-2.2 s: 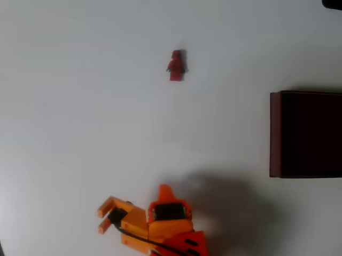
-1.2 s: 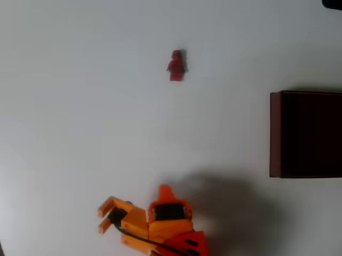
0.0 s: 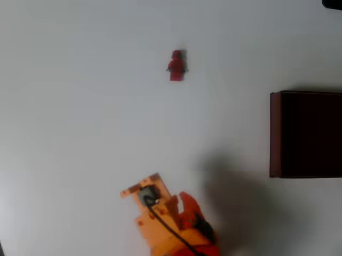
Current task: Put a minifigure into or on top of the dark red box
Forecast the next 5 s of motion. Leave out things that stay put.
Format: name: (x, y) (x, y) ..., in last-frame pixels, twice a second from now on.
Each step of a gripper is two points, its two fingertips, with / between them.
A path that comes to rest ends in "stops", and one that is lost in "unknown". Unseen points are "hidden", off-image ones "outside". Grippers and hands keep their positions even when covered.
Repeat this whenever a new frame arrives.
gripper: (174, 197)/(178, 195) (162, 185)/(181, 187) (159, 158)/(181, 165) (162, 131)/(184, 137) (152, 113)/(174, 116) (160, 96)/(183, 99) (163, 87)/(185, 89) (166, 82)/(188, 83) (166, 80)/(187, 82) (166, 78)/(180, 79) (166, 78)/(173, 79)

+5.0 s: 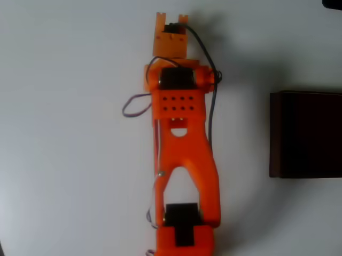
gripper: (166, 78)/(173, 79) (180, 79)/(187, 79) (220, 113)/(228, 111) (283, 153)/(290, 152) (319, 157)/(326, 157) (312, 154)/(329, 153) (267, 153)/(283, 146) (182, 160)/(185, 156) (149, 169)/(149, 169) (129, 181)/(129, 181) (140, 197)/(140, 197)

